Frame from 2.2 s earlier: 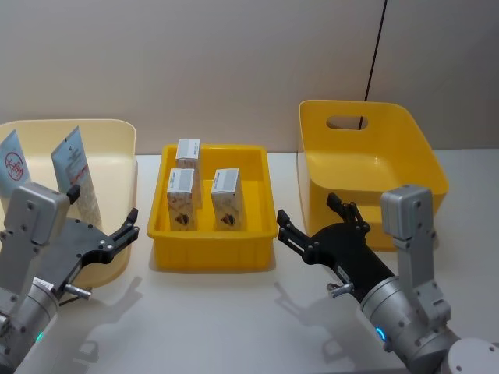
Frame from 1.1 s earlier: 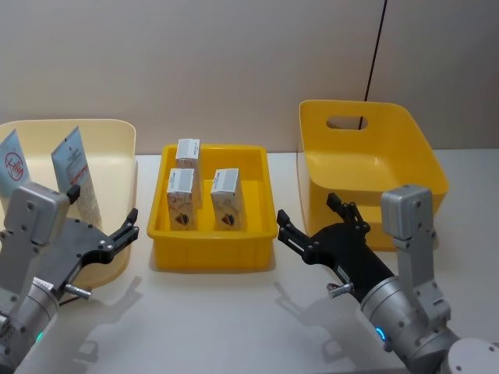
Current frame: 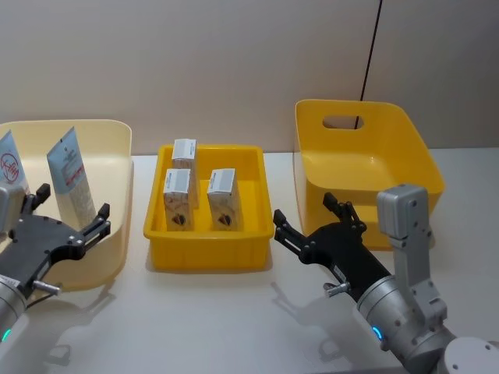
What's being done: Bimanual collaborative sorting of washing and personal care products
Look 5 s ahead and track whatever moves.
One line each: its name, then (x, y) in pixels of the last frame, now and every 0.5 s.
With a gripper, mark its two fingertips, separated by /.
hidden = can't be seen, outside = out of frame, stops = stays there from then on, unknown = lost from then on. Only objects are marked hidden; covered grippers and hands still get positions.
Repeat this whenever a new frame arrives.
light blue cleanser tube: (77, 184) (77, 184) (77, 184) (77, 184) (77, 184) (79, 184) (83, 183) (76, 161) (69, 139) (100, 139) (145, 153)
left gripper: (46, 186)/(106, 206) (37, 182)/(95, 197) (33, 179)/(89, 190) (37, 177)/(92, 185) (45, 174)/(98, 179) (59, 172)/(99, 175) (82, 170)/(93, 171) (75, 146)/(86, 148) (68, 122)/(79, 125) (101, 124)/(111, 127) (149, 138)/(159, 143)

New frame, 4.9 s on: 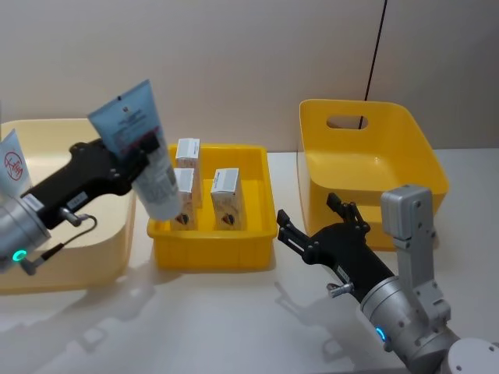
light blue cleanser tube: (140, 151) (165, 161) (170, 162) (169, 163) (170, 163) (169, 162) (168, 161) (169, 160) (174, 160) (178, 159) (237, 143)
left gripper: (144, 137)/(154, 141) (170, 143)/(179, 149) (176, 147)/(185, 152) (176, 147)/(185, 153) (176, 147)/(186, 153) (176, 147)/(186, 153) (176, 147)/(185, 153) (173, 147)/(186, 153) (163, 144)/(193, 157) (152, 141)/(200, 161) (165, 134)/(203, 160)
right gripper: (281, 213)/(331, 196) (280, 213)/(330, 196) (261, 215)/(309, 193) (221, 216)/(268, 186) (180, 210)/(226, 179) (153, 202)/(201, 173) (149, 197)/(190, 172) (151, 192)/(185, 172) (156, 192)/(189, 172) (160, 191)/(193, 171) (211, 166)/(248, 153)

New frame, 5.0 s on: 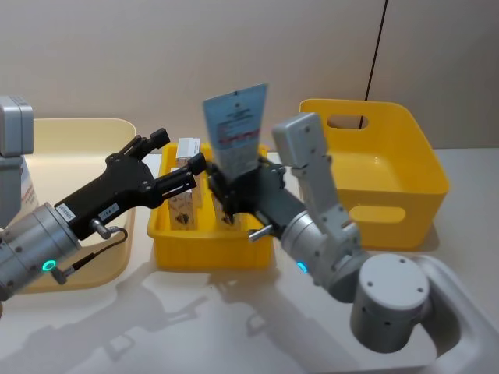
light blue cleanser tube: (237, 143) (304, 111) (346, 100) (365, 115) (374, 133) (369, 149) (360, 165) (359, 172) (362, 173) (367, 175) (368, 175)
left gripper: (165, 134)/(203, 160) (165, 134)/(203, 160) (165, 134)/(203, 160) (165, 134)/(203, 160) (165, 134)/(203, 160) (164, 134)/(202, 160) (162, 135)/(200, 160) (161, 135)/(200, 160) (161, 135)/(200, 160) (159, 138)/(198, 163) (146, 154)/(189, 179)
right gripper: (211, 166)/(248, 153) (275, 128)/(314, 121) (318, 115)/(358, 110) (337, 129)/(376, 124) (346, 144)/(386, 139) (344, 149)/(389, 143) (339, 151)/(391, 144) (332, 144)/(388, 135) (318, 129)/(374, 117) (308, 138)/(363, 124) (286, 190)/(338, 175)

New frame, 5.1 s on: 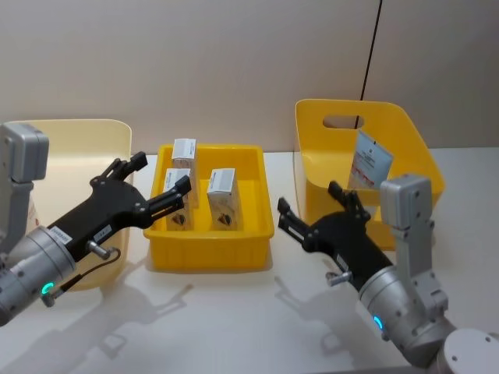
left gripper: (143, 157)/(187, 182) (119, 169)/(168, 194) (94, 181)/(149, 205) (80, 187)/(138, 210) (76, 188)/(135, 211) stops
right gripper: (281, 201)/(333, 185) (281, 206)/(332, 190) (281, 211)/(332, 194) (281, 213)/(331, 196) (277, 211)/(326, 194) (261, 207)/(310, 189) (238, 205)/(286, 184) (219, 204)/(267, 182) (209, 196)/(258, 178) (203, 190)/(252, 173) (199, 191)/(248, 173)

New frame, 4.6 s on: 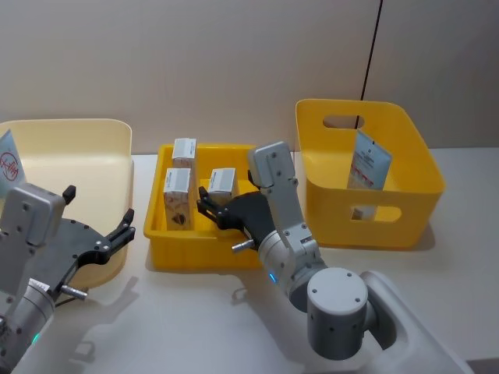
small white carton: (227, 199) (227, 199) (227, 199) (225, 198) (224, 194) (228, 180) (258, 159) (288, 137) (312, 127) (323, 131) (333, 138)
right gripper: (202, 189)/(251, 172) (198, 191)/(247, 173) (197, 192)/(245, 173) (203, 189)/(239, 178) (209, 187)/(235, 178) (213, 173)/(239, 164) (243, 152)/(270, 146) (273, 132)/(301, 127) (296, 121)/(326, 117) (307, 125)/(337, 121) (319, 133)/(348, 128)

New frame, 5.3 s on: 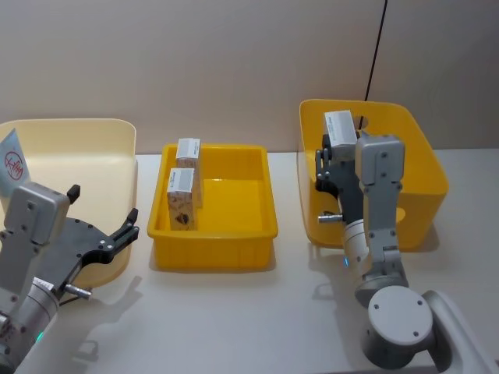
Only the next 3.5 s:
small white carton: (339, 143) (340, 155) (334, 172) stops
right gripper: (326, 138)/(355, 134) (325, 146)/(359, 141) (315, 149)/(367, 143) (306, 150)/(363, 143) (292, 150)/(348, 141) (278, 150)/(333, 139) (275, 171)/(328, 158) (278, 199)/(330, 184)

